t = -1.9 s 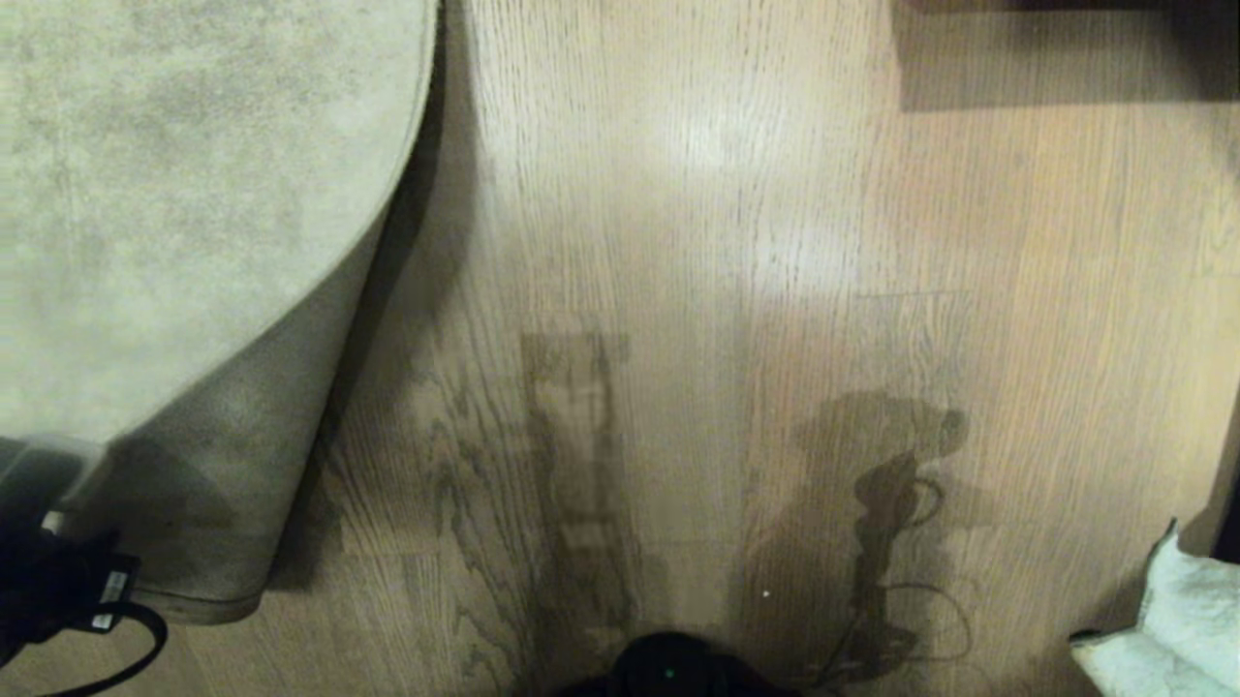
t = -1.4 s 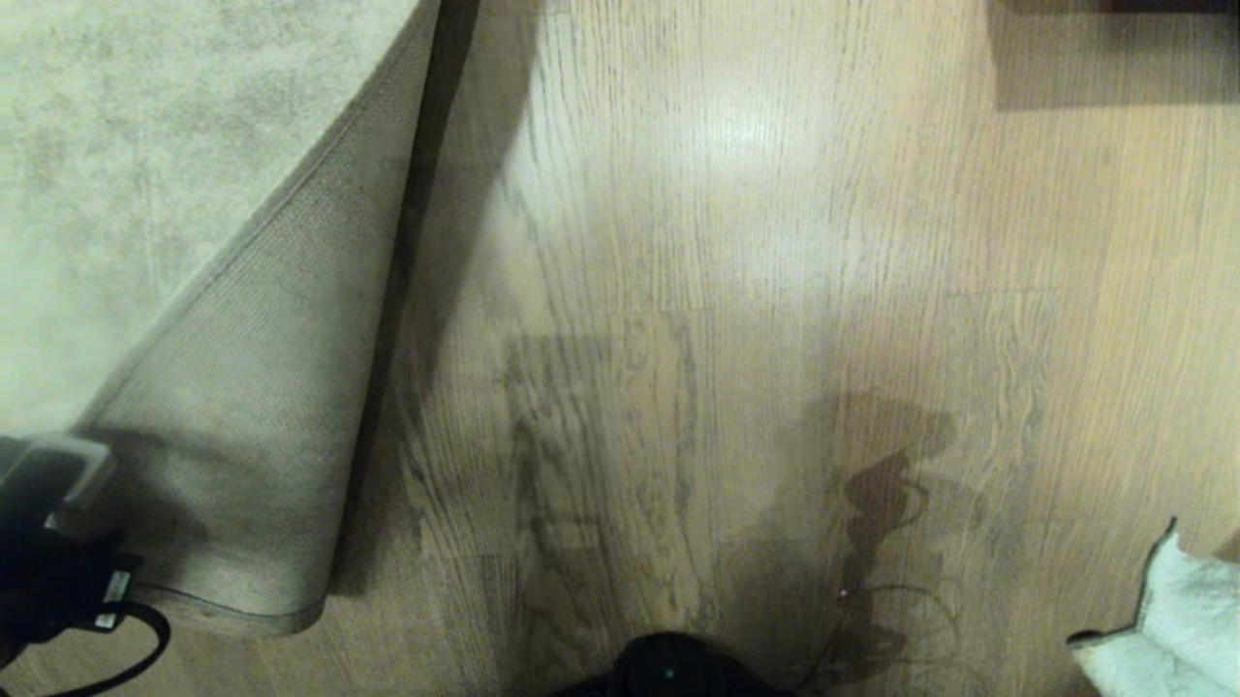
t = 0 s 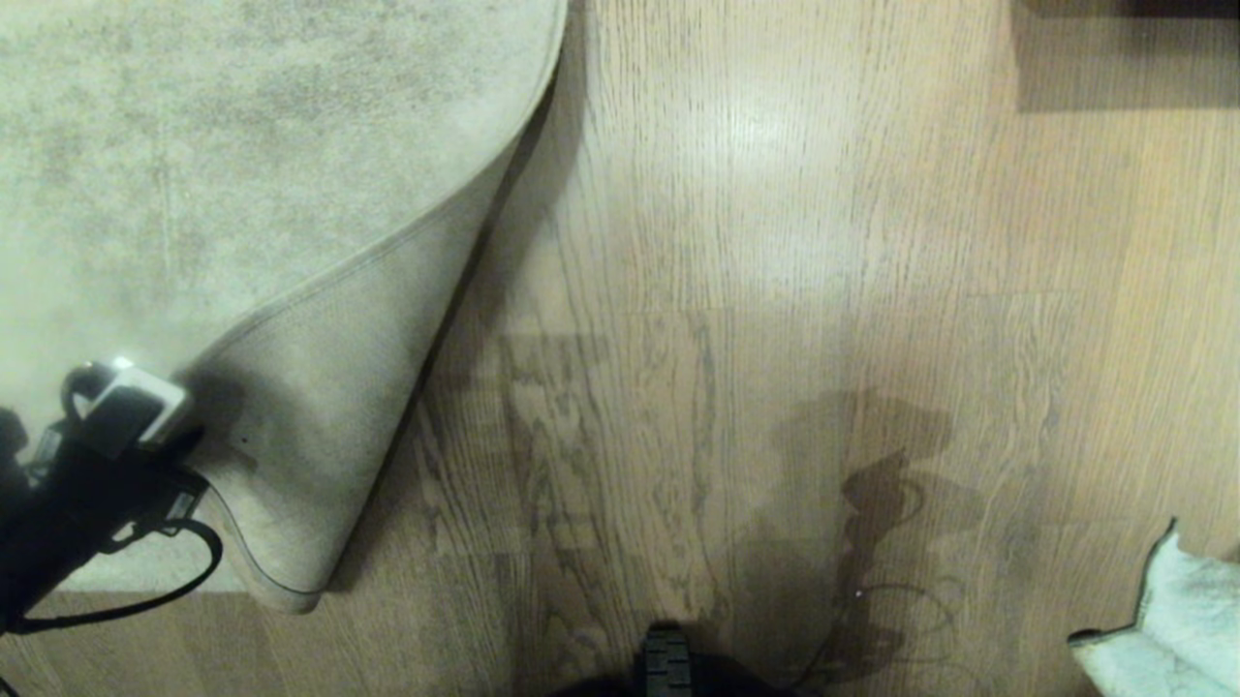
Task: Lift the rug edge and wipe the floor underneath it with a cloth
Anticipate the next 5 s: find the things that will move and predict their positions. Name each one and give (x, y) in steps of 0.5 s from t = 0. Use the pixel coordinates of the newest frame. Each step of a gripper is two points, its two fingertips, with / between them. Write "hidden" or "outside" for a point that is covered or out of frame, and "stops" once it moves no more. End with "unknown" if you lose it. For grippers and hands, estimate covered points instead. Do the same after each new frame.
light blue cloth: (1193, 639) (1193, 639) (1193, 639) (1193, 639) (1193, 639) (1196, 637) (1201, 619) (1172, 581) (1124, 542) (1039, 535) (905, 496)
robot's left gripper: (208, 457)/(216, 461) (200, 459)/(208, 463) (188, 465)/(197, 469) (183, 467)/(192, 471) (180, 469)/(189, 473) (178, 468)/(188, 471) (178, 467)/(187, 471) (179, 470)/(189, 474) (183, 482)/(192, 485) stops
robot's right gripper: outside outside outside outside outside outside outside outside (1195, 543)/(1197, 539) (1087, 554)/(1088, 550) (939, 496)/(940, 492)

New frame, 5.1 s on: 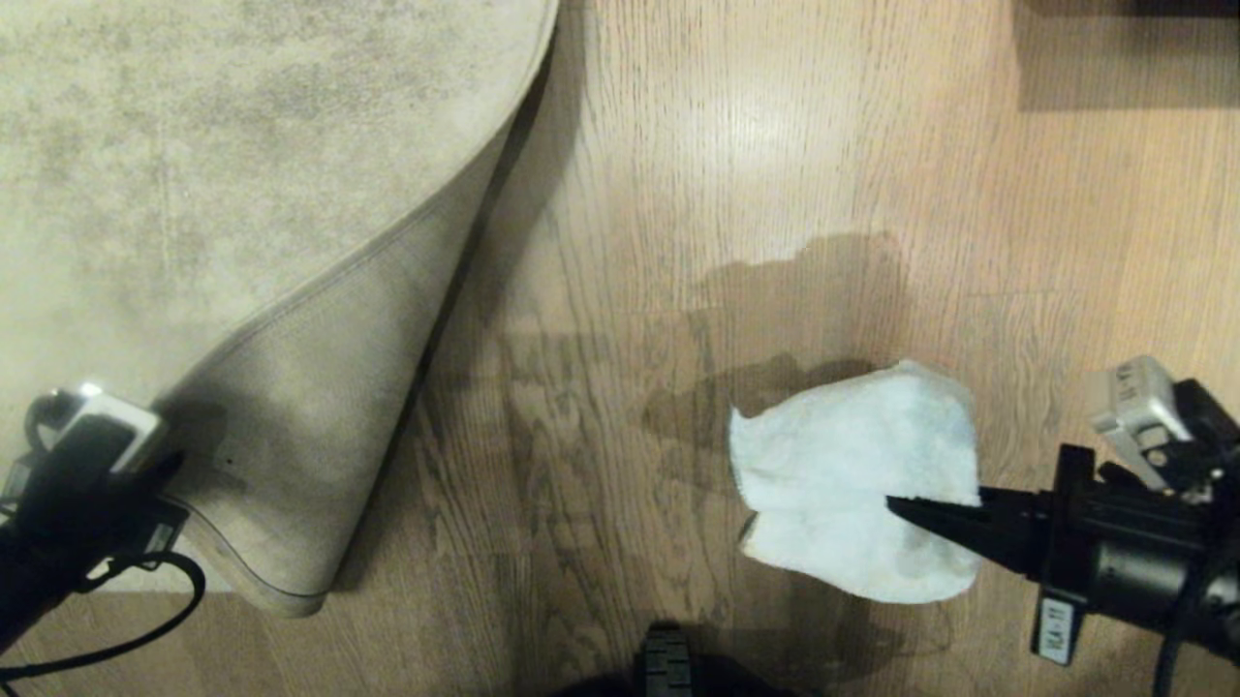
light blue cloth: (862, 482) (716, 465) (655, 466) (623, 464) (598, 471) (579, 476) (555, 482) (501, 487) (478, 466) (499, 446) (507, 436)
robot's right gripper: (891, 489)/(892, 485) (734, 474)/(736, 471) (682, 481)/(684, 477) (646, 481)/(649, 477) (625, 493)/(627, 490) (612, 491)/(614, 488) (578, 503)/(581, 500) (519, 518)/(521, 515) (487, 483)/(490, 480) (513, 471)/(516, 468) (510, 460)/(513, 458)

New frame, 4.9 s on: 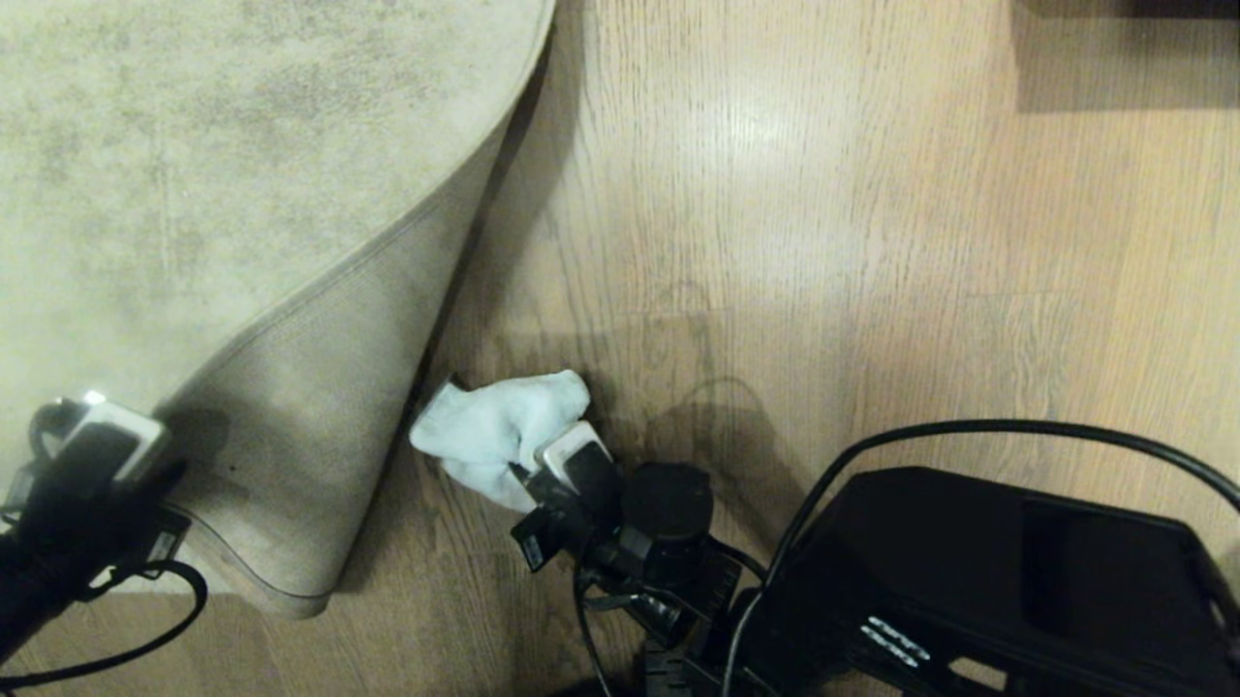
light blue cloth: (506, 438) (514, 425) (533, 395) (542, 340) (510, 335) (444, 449) (442, 472) (458, 443) (494, 381) (515, 335) (534, 292)
robot's right gripper: (511, 460)/(514, 458) (514, 451)/(516, 449) (545, 398)/(547, 397) (550, 331)/(553, 329) (496, 349)/(499, 347) (440, 484)/(443, 481) (431, 541)/(434, 537) (454, 478)/(458, 476) (488, 401)/(491, 399) (507, 351)/(510, 349) (525, 300)/(528, 298)

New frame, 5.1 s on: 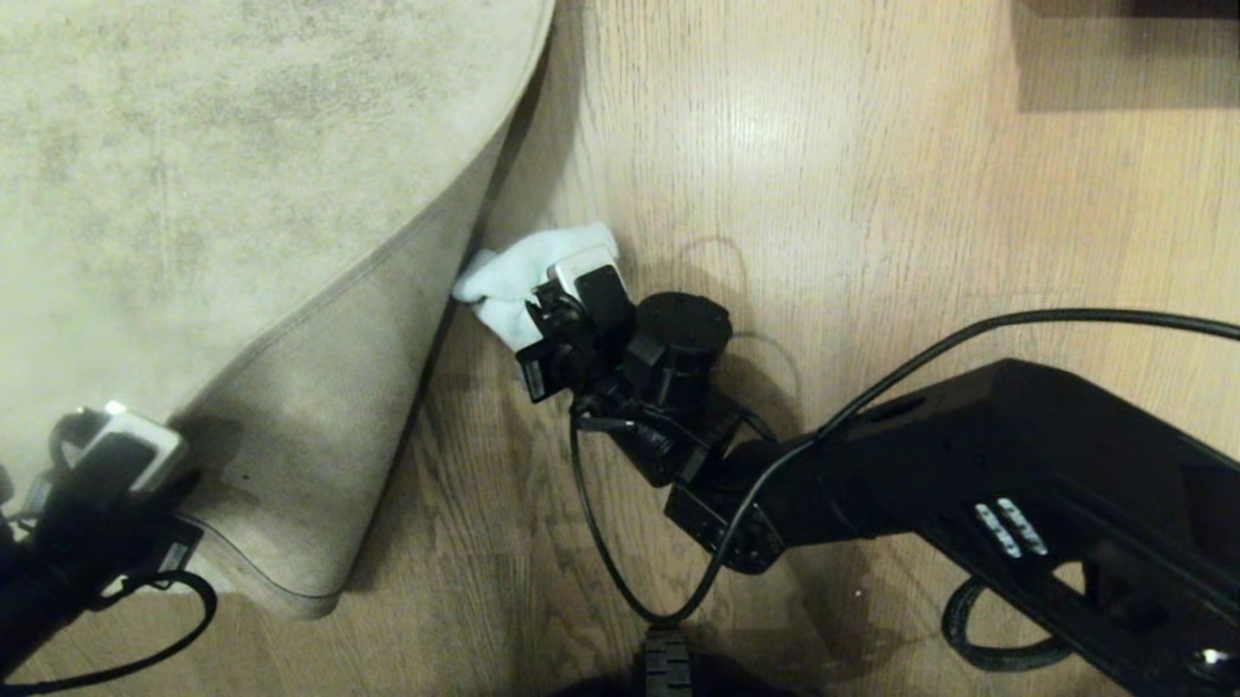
light blue cloth: (537, 287) (504, 340) (451, 437) (436, 490) (441, 497) (445, 492) (444, 476) (474, 463) (496, 428) (514, 387) (516, 370)
robot's right gripper: (524, 299)/(527, 298) (481, 364)/(485, 362) (440, 476)/(443, 473) (430, 529)/(433, 525) (435, 534)/(439, 531) (446, 532)/(449, 529) (436, 514)/(439, 511) (469, 497)/(472, 494) (504, 447)/(507, 446) (526, 382)/(528, 381) (530, 363)/(533, 362)

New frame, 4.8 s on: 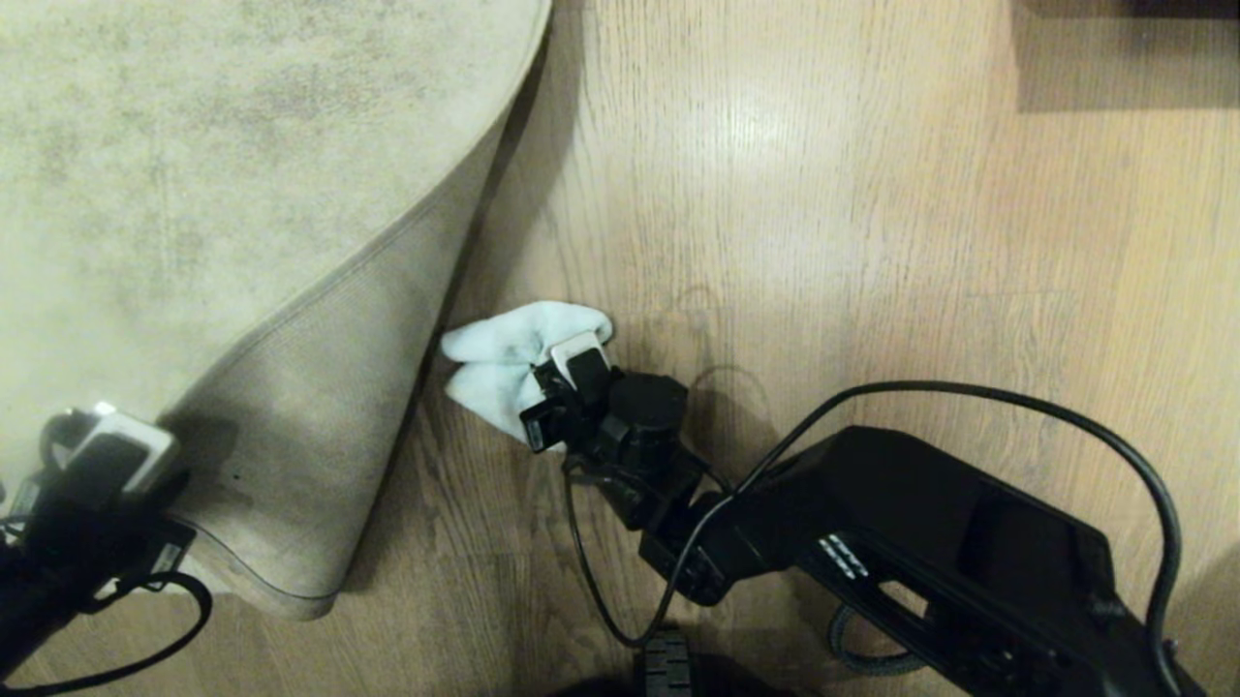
light blue cloth: (523, 364) (500, 385) (407, 498) (412, 523) (451, 475) (480, 433) (500, 387) (512, 356) (496, 373) (428, 481) (414, 528)
robot's right gripper: (532, 361)/(534, 360) (495, 399)/(498, 397) (394, 534)/(398, 531) (402, 563)/(406, 560) (456, 504)/(459, 502) (487, 445)/(489, 443) (508, 388)/(511, 387) (520, 354)/(523, 353) (504, 376)/(507, 374) (421, 522)/(424, 518) (406, 578)/(409, 574)

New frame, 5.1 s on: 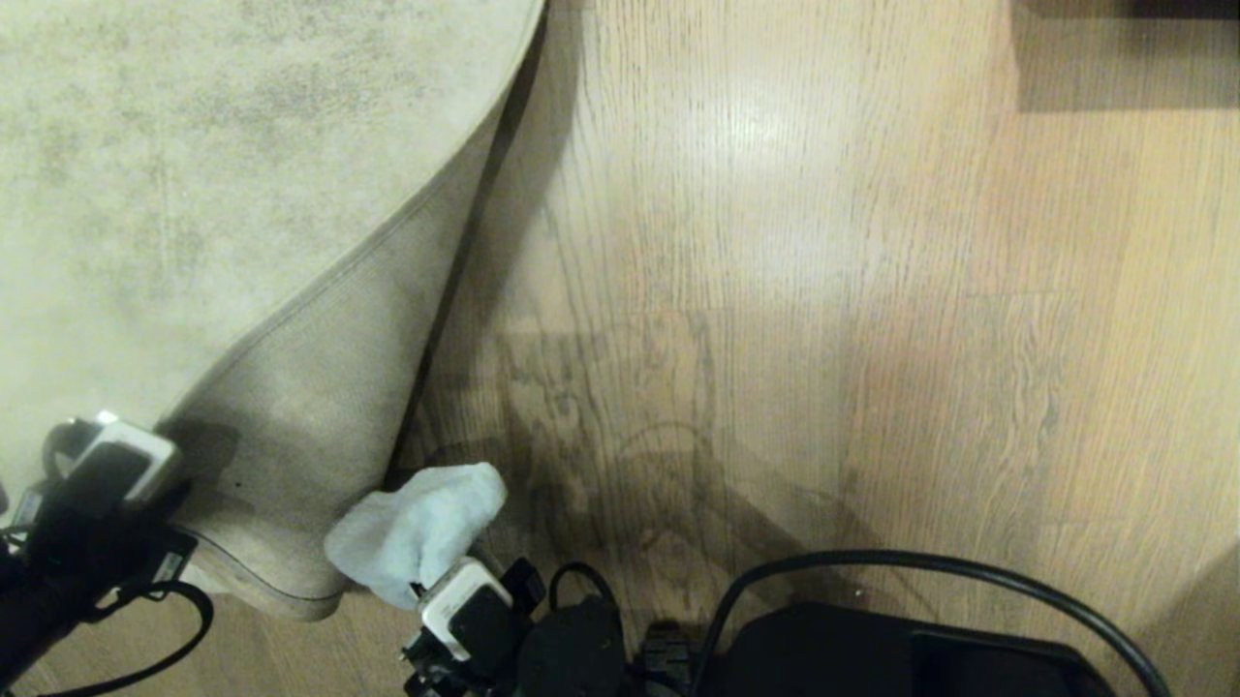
light blue cloth: (415, 534) (475, 484) (492, 443) (500, 426) (502, 405) (512, 370) (520, 322) (553, 292) (624, 281) (715, 282) (807, 308)
robot's right gripper: (414, 575)/(418, 572) (472, 517)/(475, 514) (496, 459)/(498, 458) (508, 439)/(511, 437) (507, 414)/(510, 413) (516, 371)/(519, 370) (516, 326)/(519, 325) (538, 289)/(541, 288) (624, 273)/(627, 272) (726, 264)/(729, 264) (816, 302)/(819, 301)

